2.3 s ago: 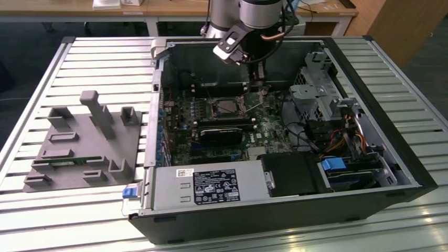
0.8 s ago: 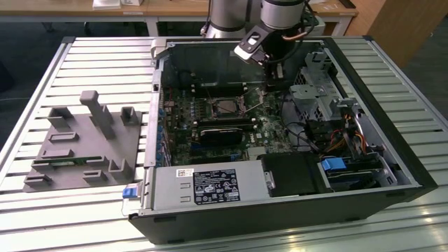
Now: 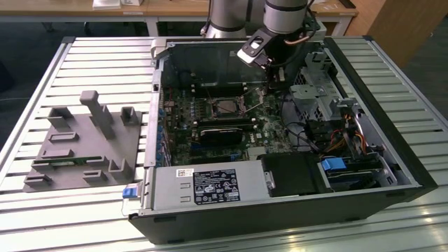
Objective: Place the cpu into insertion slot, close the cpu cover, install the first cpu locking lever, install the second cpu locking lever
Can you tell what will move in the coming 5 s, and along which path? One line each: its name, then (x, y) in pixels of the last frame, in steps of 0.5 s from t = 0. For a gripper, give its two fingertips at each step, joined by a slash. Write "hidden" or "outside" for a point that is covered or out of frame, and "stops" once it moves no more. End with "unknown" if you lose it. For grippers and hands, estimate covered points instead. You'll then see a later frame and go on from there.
gripper: (269, 97)/(269, 97) (269, 99)/(269, 99) (269, 100)/(269, 100) (269, 100)/(269, 100) (268, 100)/(268, 100) (265, 101)/(265, 101) (265, 101)/(265, 101) (261, 101)/(261, 101) (256, 101)/(256, 101) (251, 101)/(251, 101) (248, 102)/(248, 102)

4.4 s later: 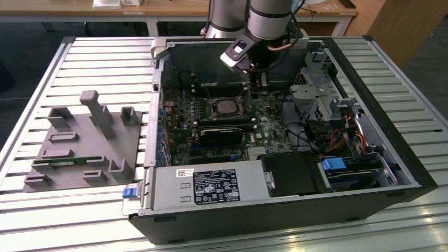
first metal cpu locking lever: (247, 104) (246, 104) (245, 104) (243, 104) (242, 104) (240, 105) (238, 106) (237, 107) (236, 108) stops
gripper: (252, 101)/(252, 101) (249, 102)/(249, 101) (246, 102)/(246, 102) (244, 102)/(244, 102) (243, 102)/(243, 102) (241, 103)/(241, 103) (238, 104)/(238, 104) (234, 105)/(234, 105) (230, 106)/(230, 106) stops

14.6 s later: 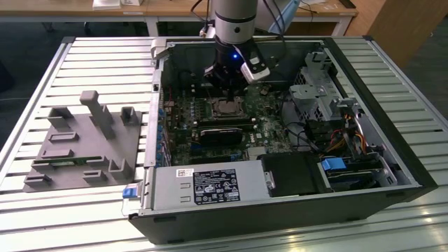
gripper: (229, 103)/(229, 103) (230, 102)/(230, 102) (230, 102)/(229, 102) (229, 102)/(229, 102) (228, 102)/(228, 102) (224, 102)/(224, 102) (219, 102)/(219, 102) (213, 103)/(213, 103) (209, 103)/(209, 103) (205, 103)/(205, 103) (204, 101)/(204, 101)

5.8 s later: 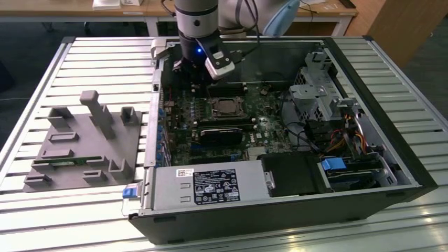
second metal cpu locking lever: (209, 94) (209, 94) (209, 94) (209, 94) (209, 94) (209, 93) (211, 93) (214, 92) (220, 92) stops
gripper: (204, 98)/(204, 98) (203, 96)/(203, 96) (201, 93)/(201, 93) (200, 90)/(200, 90) (199, 88)/(199, 88) (201, 88)/(200, 88) (205, 88)/(205, 88) (212, 87)/(211, 87) (216, 87)/(216, 87) stops

